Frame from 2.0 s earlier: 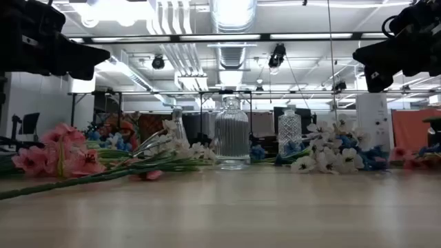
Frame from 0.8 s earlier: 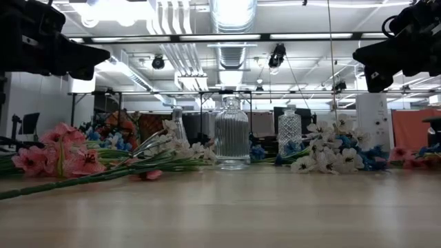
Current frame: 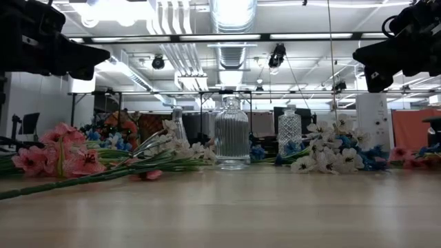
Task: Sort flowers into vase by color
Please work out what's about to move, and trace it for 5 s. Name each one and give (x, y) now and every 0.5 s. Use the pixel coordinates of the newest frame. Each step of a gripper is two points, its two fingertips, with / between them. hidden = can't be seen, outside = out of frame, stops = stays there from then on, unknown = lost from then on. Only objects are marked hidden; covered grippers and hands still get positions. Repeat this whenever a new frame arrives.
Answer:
robot's left gripper: (108, 56)/(108, 56) (108, 56)/(108, 56) (108, 55)/(108, 55) (101, 6)/(101, 6) (112, 35)/(112, 35) (100, 80)/(100, 80) (26, 83)/(26, 83) outside outside outside outside
robot's right gripper: (357, 63)/(355, 64) (357, 63)/(356, 64) (357, 63)/(355, 64) (357, 62)/(355, 63) (353, 62)/(352, 63) (353, 73)/(352, 75) (352, 54)/(351, 56) (341, 51)/(340, 53) stops

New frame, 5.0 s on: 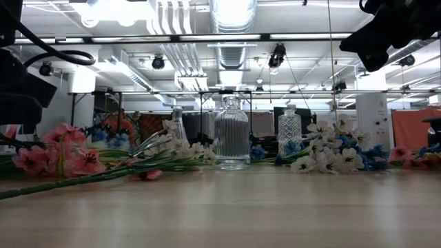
white flower bunch: (65, 153) (62, 137) (60, 97) (105, 54) (209, 7) hidden (194, 24) (183, 29) (178, 33) (185, 39) (183, 43)
robot's left gripper: outside outside outside outside outside outside outside (180, 23)/(180, 23) (178, 37)/(178, 37) (185, 47)/(185, 47) (182, 55)/(182, 55)
robot's right gripper: (340, 51)/(339, 53) (340, 51)/(339, 53) (340, 51)/(339, 53) (340, 51)/(339, 53) (340, 51)/(340, 53) (340, 51)/(339, 52) (331, 34)/(331, 35) (327, 36)/(327, 37) (328, 40)/(327, 41) (329, 46)/(328, 47) (329, 45)/(328, 46)

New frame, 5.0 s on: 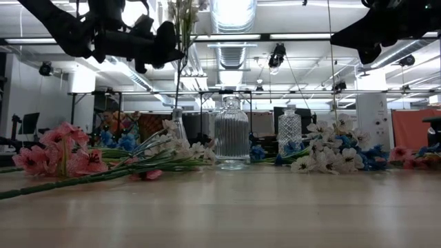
white flower bunch: (183, 43) (184, 45) (185, 46) (185, 47) (185, 48) (184, 48) (184, 49) (183, 60) (181, 74) (175, 74) (169, 73)
robot's left gripper: (182, 55)/(182, 55) (182, 57)/(182, 57) (183, 57)/(183, 57) (183, 59)/(183, 59) (183, 59)/(183, 59) (183, 59)/(183, 59) (183, 62)/(183, 62) (182, 64)/(184, 63) (179, 69)/(183, 67) (166, 74)/(170, 71) (154, 75)/(161, 70)

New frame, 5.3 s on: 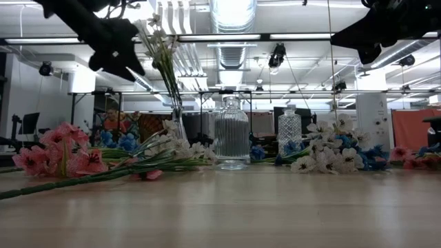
robot's left gripper: (134, 80)/(142, 75) (144, 75)/(149, 71) (146, 73)/(153, 69) (155, 81)/(165, 77) (167, 83)/(179, 80) (163, 86)/(176, 83) (171, 83)/(178, 82) (171, 87)/(173, 86) (171, 85)/(177, 84) (169, 87)/(180, 86) (152, 95)/(163, 95)

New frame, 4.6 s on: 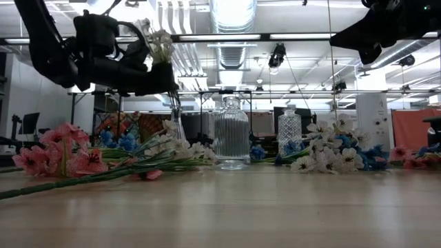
blue flower bunch: (95, 148) (95, 148) (95, 148) (95, 148) (94, 147) (92, 145) (90, 143) (91, 105) (92, 67) (93, 36) hidden
robot's left gripper: (166, 88)/(177, 87) (148, 96)/(158, 95) (105, 106)/(115, 102) (82, 129)/(97, 127) (73, 149)/(89, 153) (74, 161)/(80, 163) (69, 152)/(70, 152) (69, 105)/(70, 105) (76, 61)/(77, 61) (79, 28)/(79, 27) outside
robot's right gripper: (328, 47)/(328, 48) (328, 47)/(328, 48) (330, 44)/(330, 46) (324, 45)/(324, 46) (317, 55)/(316, 56) (318, 52)/(318, 53) stops

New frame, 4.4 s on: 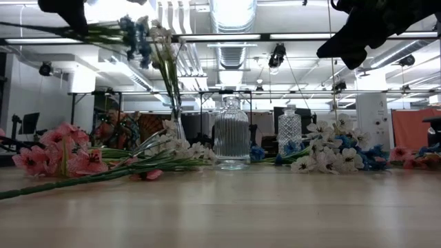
blue flower bunch: (93, 36) hidden hidden hidden hidden hidden (238, 18) (243, 18) (251, 23) (261, 28) (251, 30)
robot's left gripper: (83, 35)/(84, 35) (83, 2)/(83, 1) outside outside outside outside outside outside outside outside outside
robot's right gripper: (319, 51)/(318, 52) (318, 50)/(317, 51) (312, 37)/(311, 38) (302, 7)/(302, 8) outside outside outside outside outside (261, 22)/(262, 23) (244, 7)/(244, 9)

